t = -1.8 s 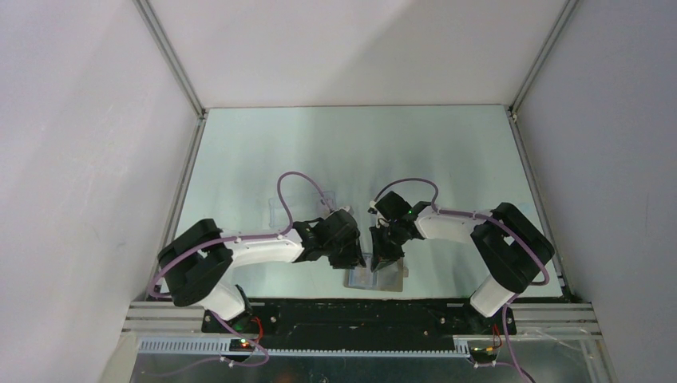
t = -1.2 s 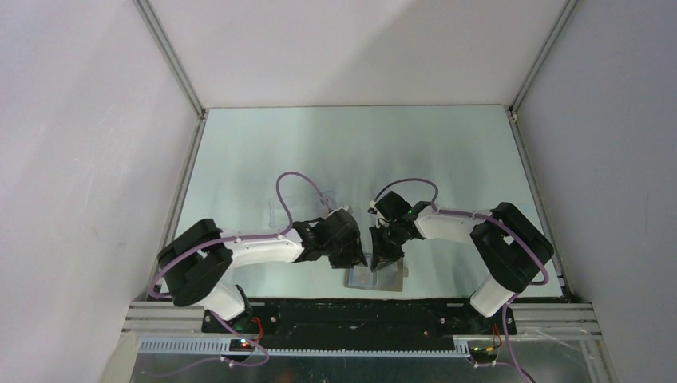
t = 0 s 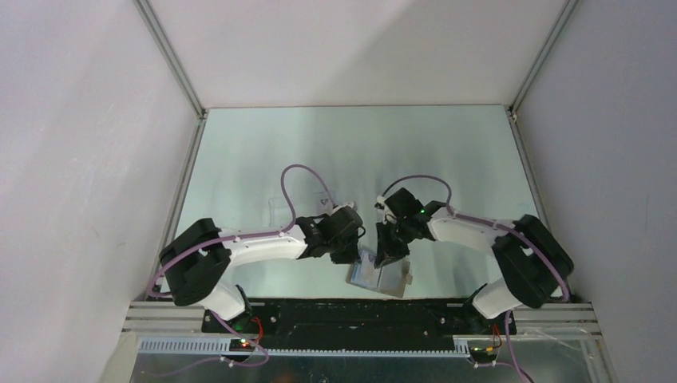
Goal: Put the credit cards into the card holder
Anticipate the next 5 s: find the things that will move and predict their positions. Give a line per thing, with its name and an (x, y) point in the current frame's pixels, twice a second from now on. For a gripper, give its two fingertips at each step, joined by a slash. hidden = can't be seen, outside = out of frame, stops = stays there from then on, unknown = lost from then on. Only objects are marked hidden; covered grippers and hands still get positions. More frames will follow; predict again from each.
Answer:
white credit card: (366, 268) (368, 271) (369, 270) (369, 269) (369, 269) (369, 269) (369, 269) (369, 269) (370, 267) (383, 268) (402, 274)
robot's left gripper: (360, 261)/(360, 261) (370, 259)/(373, 259) (357, 263)/(366, 263) (359, 264)/(367, 264) (359, 261)/(370, 261) (362, 262)/(368, 262) (370, 263)/(370, 263) (359, 262)/(367, 262) (364, 264)/(364, 264) (374, 262)/(374, 262) (398, 267)/(406, 268)
robot's right gripper: (376, 265)/(376, 265) (390, 243)/(390, 243) (381, 262)/(381, 262) (381, 265)/(381, 265) (384, 269)/(384, 269) (384, 270)/(384, 270) (384, 269)/(384, 269) (384, 269)/(384, 269) (384, 269)/(384, 269) (387, 254)/(387, 254) (409, 237)/(409, 237)

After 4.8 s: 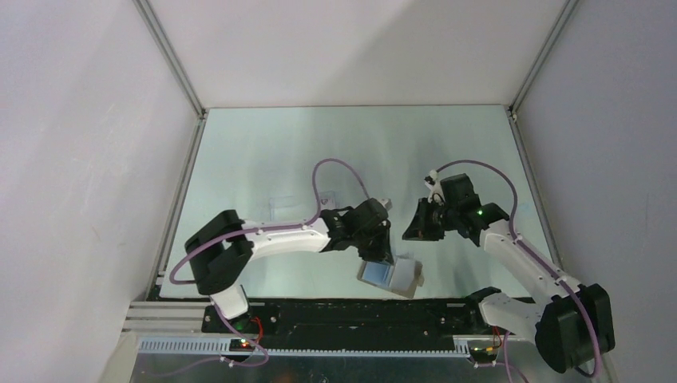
robot's left gripper: (390, 262)/(392, 263) (403, 279)/(415, 280) (384, 242)/(395, 240) (315, 200)/(325, 193) (314, 208)/(319, 205) (318, 213)/(319, 213) stops
robot's right gripper: (404, 237)/(404, 237) (416, 236)/(417, 237) (405, 236)/(406, 237) (358, 204)/(363, 205) (332, 198)/(338, 199) (335, 205)/(335, 205) stops

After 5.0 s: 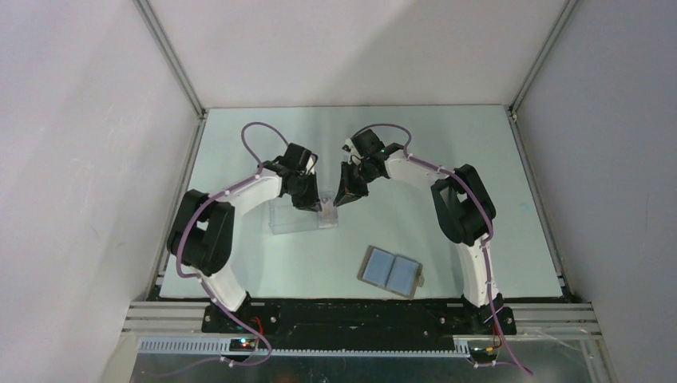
white credit card: (327, 208) (327, 208) (327, 208) (327, 208) (327, 208) (327, 208) (327, 208) (327, 208) (326, 203) (329, 198) (334, 193)
robot's left gripper: (320, 210)/(321, 209) (319, 212)/(322, 212) (317, 214)/(322, 214) (318, 214)/(321, 214) (319, 214)/(319, 214) (320, 211)/(320, 211) (325, 207)/(328, 206) (332, 208)/(332, 208) (325, 202)/(325, 202) (314, 189)/(314, 189) (331, 197)/(331, 197)
robot's right gripper: (336, 205)/(336, 205) (336, 205)/(336, 205) (336, 205)/(336, 205) (335, 205)/(335, 205) (335, 205)/(335, 205) (336, 205)/(336, 205) (336, 205)/(336, 205) (335, 206)/(335, 206) (334, 193)/(343, 195) (350, 187)/(361, 191) (352, 197)/(353, 200)

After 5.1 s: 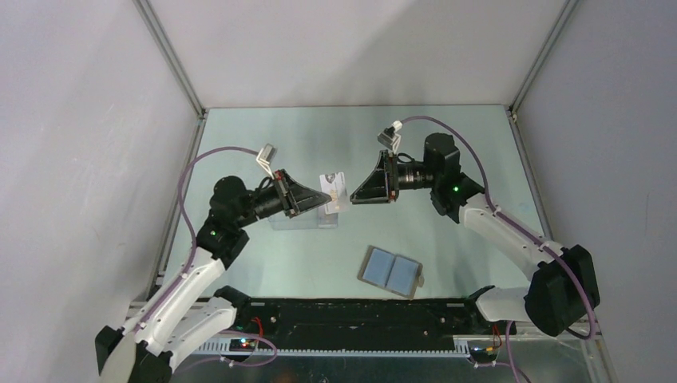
white credit card: (334, 193) (345, 201) (357, 211) (391, 238) (403, 256) (402, 263) (396, 261) (387, 259) (384, 260) stops
robot's left gripper: (330, 197)/(330, 197) (332, 202)/(332, 202) (330, 208)/(333, 205) (338, 241)/(346, 235) (353, 264)/(359, 261) (355, 265)/(358, 263) (356, 264)/(358, 263) (356, 265)/(357, 264) stops
robot's right gripper: (350, 197)/(352, 200) (339, 193)/(339, 194) (340, 203)/(340, 203) (393, 235)/(393, 235) (406, 260)/(406, 260) (405, 259)/(405, 259) (398, 261)/(398, 261) (391, 258)/(391, 258) (385, 257)/(385, 257) (389, 261)/(389, 261) (384, 262)/(384, 262)

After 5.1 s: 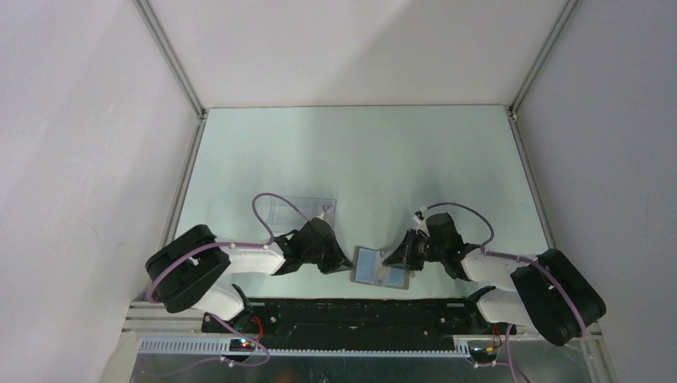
robot's right gripper: (384, 263)/(384, 263) (386, 267)/(386, 267) (383, 268)/(383, 268) (379, 267)/(385, 270) (379, 268)/(392, 273) (374, 267)/(374, 267) (370, 261)/(377, 263) (367, 260)/(384, 262) (367, 262)/(389, 264) (373, 261)/(393, 262) (371, 269)/(383, 269)

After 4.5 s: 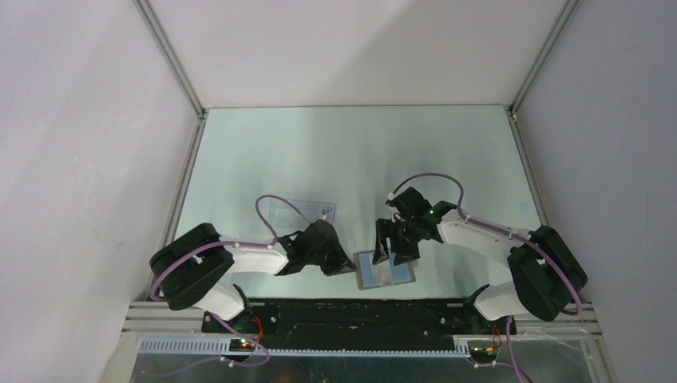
robot's left gripper: (356, 268)/(356, 268) (357, 268)/(357, 268) (356, 267)/(356, 267) (359, 261)/(367, 258) (361, 268)/(368, 265) (367, 266)/(368, 266) (358, 267)/(364, 264) (362, 267)/(362, 267) (372, 262)/(372, 262) (379, 263)/(381, 263) (392, 269)/(397, 268)
robot's right gripper: (374, 262)/(393, 263) (369, 270)/(382, 269) (364, 272)/(382, 270) (377, 262)/(383, 262) (383, 269)/(384, 269) (382, 272)/(382, 272) (382, 272)/(382, 272) (381, 272)/(381, 272) (382, 272)/(382, 272) (391, 256)/(394, 257) (400, 246)/(409, 247)

